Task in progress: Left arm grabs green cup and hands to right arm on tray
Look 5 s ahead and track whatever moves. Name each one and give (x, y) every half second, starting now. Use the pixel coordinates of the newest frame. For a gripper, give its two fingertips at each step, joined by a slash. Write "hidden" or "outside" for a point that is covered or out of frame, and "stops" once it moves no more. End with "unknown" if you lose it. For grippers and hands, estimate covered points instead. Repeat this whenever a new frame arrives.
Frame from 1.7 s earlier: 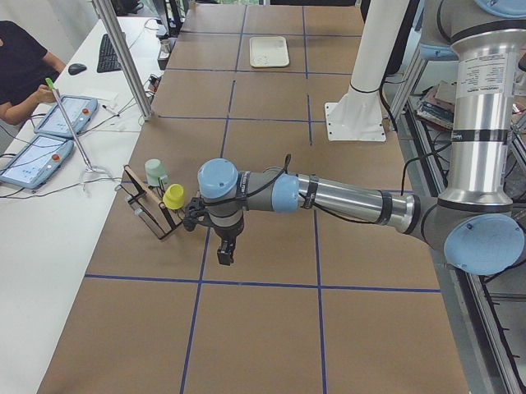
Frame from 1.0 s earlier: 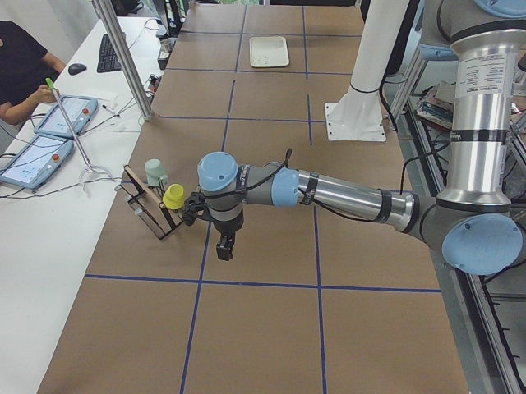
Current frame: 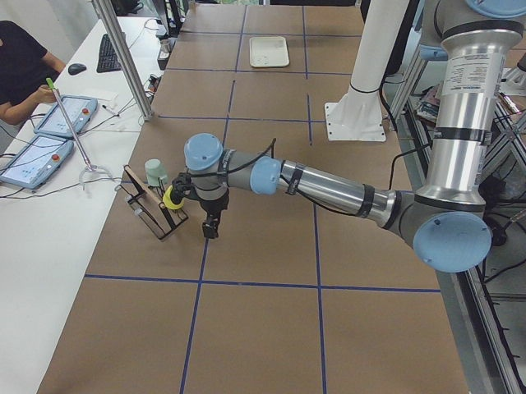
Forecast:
pale green cup: (156, 172) (156, 172) (156, 172) (156, 172) (156, 172) (156, 172) (154, 168) (161, 151) (177, 123) hidden hidden
robot's left gripper: (215, 237)/(224, 211) (175, 193)/(183, 172) (156, 170)/(163, 153) (148, 168)/(155, 153) (148, 174)/(155, 159) (147, 179)/(154, 165) (147, 177)/(152, 166) (138, 151)/(143, 141) (163, 125)/(164, 114) (213, 110)/(211, 98) (237, 99)/(232, 87)
robot's right gripper: (279, 0)/outside (278, 1)/outside (278, 2)/outside (278, 2)/outside (278, 3)/outside (279, 3)/outside (279, 4)/outside (278, 4)/outside (273, 8)/(270, 3) (269, 24)/(267, 19) (265, 36)/(265, 35)

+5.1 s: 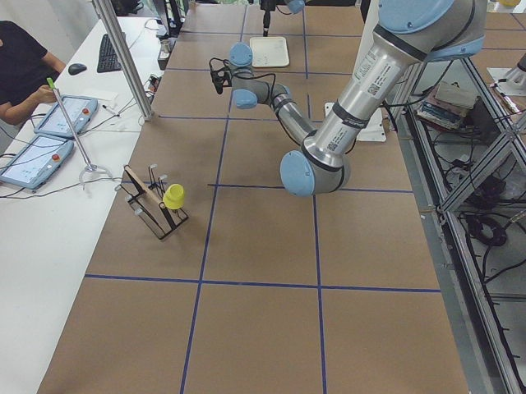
pale green cup: hidden (254, 82) (264, 75) (277, 67) (280, 64) (282, 60) stops
robot's left gripper: (238, 99)/(234, 86) (248, 91)/(244, 78) (263, 87)/(257, 74) (275, 79)/(267, 69) (281, 73)/(271, 64) (282, 71)/(272, 63) (282, 72)/(272, 64) (282, 71)/(272, 63) (281, 70)/(272, 62) (281, 69)/(272, 61) (283, 70)/(269, 58)
robot's right gripper: (265, 38)/(265, 38) (271, 38)/(271, 44) (278, 33)/(278, 44) (287, 31)/(287, 47) (289, 32)/(289, 49) (290, 33)/(290, 51) (287, 35)/(287, 53) (284, 36)/(285, 54) (284, 44)/(284, 54) (285, 50)/(285, 51) (285, 50)/(285, 51)

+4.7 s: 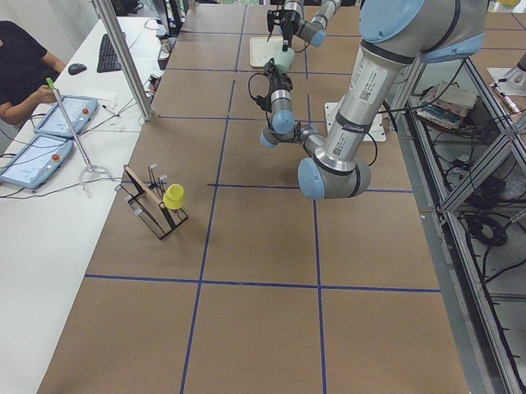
pale green cup: (284, 60) (280, 59) (277, 58) (272, 56) (255, 49) (255, 46) (261, 44) (268, 42) stops
robot's left gripper: (282, 68)/(272, 59) (282, 72)/(268, 60) (277, 78)/(262, 66) (260, 90)/(247, 75) (245, 110)/(236, 91) (233, 129)/(226, 108) (227, 153)/(223, 132) (224, 158)/(220, 136) (223, 158)/(219, 136) (223, 158)/(219, 136) (223, 188)/(223, 165)
robot's right gripper: (285, 51)/(285, 52) (285, 50)/(285, 51) (283, 48)/(283, 49) (273, 49)/(273, 50) (253, 45)/(253, 46) (247, 33)/(247, 33) (261, 34)/(261, 34) (269, 40)/(269, 40) (271, 47)/(271, 47) (270, 46)/(270, 43) (266, 21)/(265, 13)

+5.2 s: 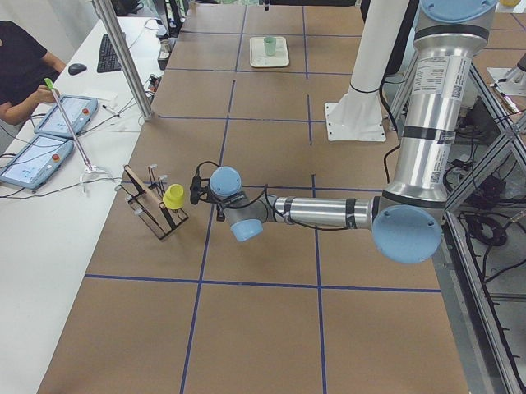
robot's left gripper: (220, 213)/(223, 190) (201, 253)/(211, 227) (210, 239)/(220, 213) (245, 261)/(252, 233) (260, 276)/(264, 247) (260, 277)/(263, 248) (257, 278)/(261, 250) (252, 279)/(257, 251) (250, 277)/(256, 249) (244, 274)/(251, 246) (236, 271)/(243, 243)
robot's right gripper: (267, 12)/(265, 5) (269, 9)/(266, 2) (275, 9)/(272, 3) (277, 9)/(275, 3) (280, 8)/(278, 2) (282, 7)/(280, 1) (282, 7)/(280, 1) (283, 7)/(281, 1) (283, 6)/outside stops

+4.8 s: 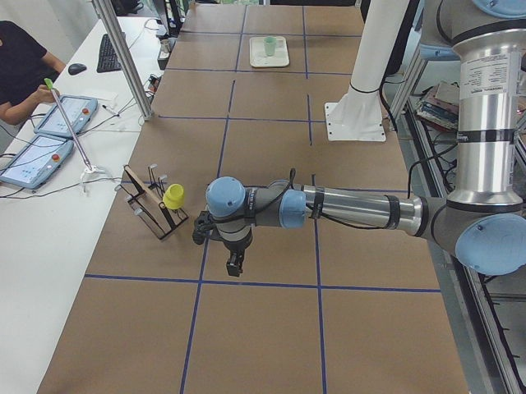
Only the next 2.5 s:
robot's left gripper: (239, 271)/(246, 243) (234, 273)/(240, 244) (232, 277)/(237, 249) (232, 278)/(237, 250) (234, 277)/(239, 249) (238, 280)/(243, 251)

